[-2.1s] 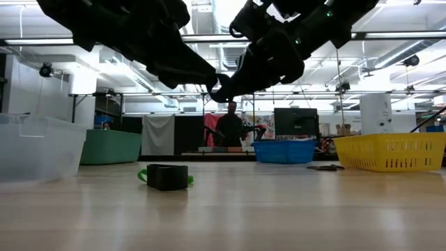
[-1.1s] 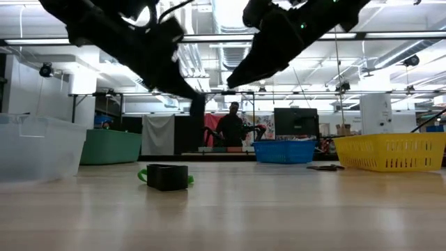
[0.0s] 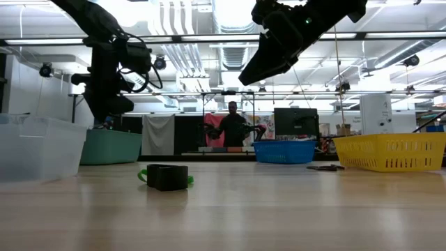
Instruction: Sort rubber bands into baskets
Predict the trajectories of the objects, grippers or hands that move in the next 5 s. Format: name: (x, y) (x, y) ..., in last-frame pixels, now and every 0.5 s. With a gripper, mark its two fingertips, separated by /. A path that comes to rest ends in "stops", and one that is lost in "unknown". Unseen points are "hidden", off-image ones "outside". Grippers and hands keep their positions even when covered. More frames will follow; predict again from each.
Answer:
thin dark rubber band: (325, 167) (325, 167) (325, 167) (325, 167) (315, 161) (290, 145) (259, 118) (217, 68) (219, 65) (214, 72) hidden
robot's left gripper: (98, 119)/(101, 122) (155, 110)/(158, 112) (184, 61)/(178, 58) (185, 58)/(180, 55) (186, 58)/(180, 55) (197, 45)/(196, 42) (201, 37)/(202, 30) (208, 48)/(210, 36) (226, 61)/(233, 48) (230, 57)/(230, 57) (135, 63)/(135, 63)
robot's right gripper: (241, 80)/(244, 82) (264, 109)/(269, 110) (304, 137)/(312, 138) (302, 156)/(307, 153) (314, 173)/(316, 168) (308, 167)/(308, 167) (262, 113)/(262, 113) (222, 47)/(222, 47) (217, 33)/(217, 33) (219, 31)/(218, 33) (232, 41)/(232, 55)

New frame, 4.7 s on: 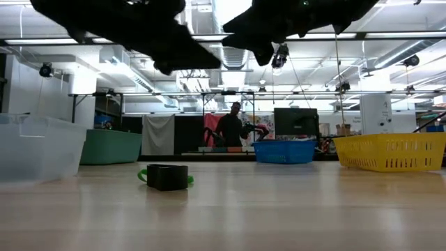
wide black rubber band: (167, 177) (167, 177) (167, 177) (167, 177) (167, 177) (167, 177) (169, 177) (170, 177) (172, 176) (160, 133) (147, 90)
robot's left gripper: (221, 63)/(221, 63) (69, 61)/(69, 61) outside outside (77, 109)/(62, 98) (195, 111)/(183, 110) (192, 151)/(176, 148) (181, 174)/(170, 175) (179, 172)/(179, 172) (220, 105)/(220, 105) (173, 74)/(173, 74)
robot's right gripper: (223, 30)/(222, 40) (233, 46)/(233, 59) (235, 52)/(235, 64) (237, 54)/(237, 66) (253, 71)/(252, 83) (293, 61)/(287, 75) (309, 48)/(304, 63) (308, 57)/(302, 71) (307, 55)/(301, 69) (304, 52)/(298, 65) (290, 58)/(283, 69)

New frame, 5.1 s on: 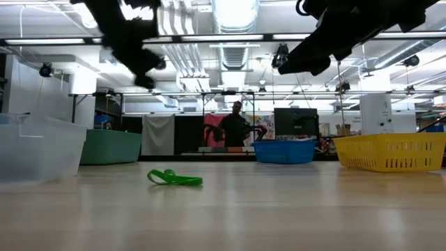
wide black rubber band: (145, 82) (125, 103) (109, 120) hidden hidden hidden hidden hidden hidden hidden hidden
green rubber band: (174, 178) (174, 178) (174, 178) (174, 178) (174, 178) (174, 178) (175, 177) (175, 178) (174, 178) (179, 170) (208, 123)
robot's left gripper: (148, 79)/(148, 79) (107, 111)/(107, 111) (115, 111)/(121, 114) (158, 84)/(150, 82) (167, 154)/(158, 157) (171, 168)/(164, 170) (171, 168)/(171, 168) (169, 130)/(169, 130) (176, 166)/(167, 167) (172, 179)/(172, 180) (212, 105)/(212, 105)

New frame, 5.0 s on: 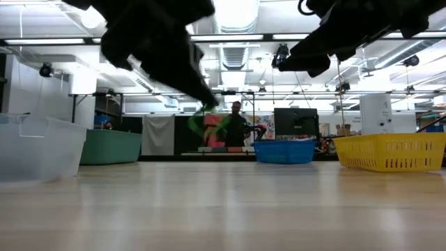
green rubber band: (208, 123) (217, 106) (225, 89) (240, 87) (262, 107) (279, 128) (282, 139) hidden hidden hidden hidden
robot's left gripper: (212, 105)/(212, 105) (237, 61)/(237, 61) (239, 59)/(239, 59) (237, 64)/(237, 63) (218, 50)/(222, 55) (215, 61)/(218, 67) (221, 77)/(223, 80) (180, 26)/(176, 20) (123, 24)/(117, 15) (111, 36)/(105, 27) (115, 57)/(111, 47)
robot's right gripper: (290, 56)/(280, 68) (265, 73)/(256, 80) (231, 83)/(229, 85) (237, 89)/(237, 89) (267, 96)/(268, 96) (280, 123)/(280, 123) (275, 133)/(280, 133) (269, 86)/(271, 90) (310, 67)/(309, 71) (344, 53)/(340, 56) (350, 52)/(348, 53)

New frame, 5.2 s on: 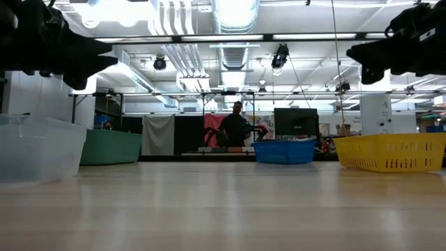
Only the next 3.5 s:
robot's left gripper: (116, 60)/(112, 50) (117, 64)/(113, 55) (118, 68)/(114, 59) (119, 70)/(114, 61) (119, 73)/(115, 64) stops

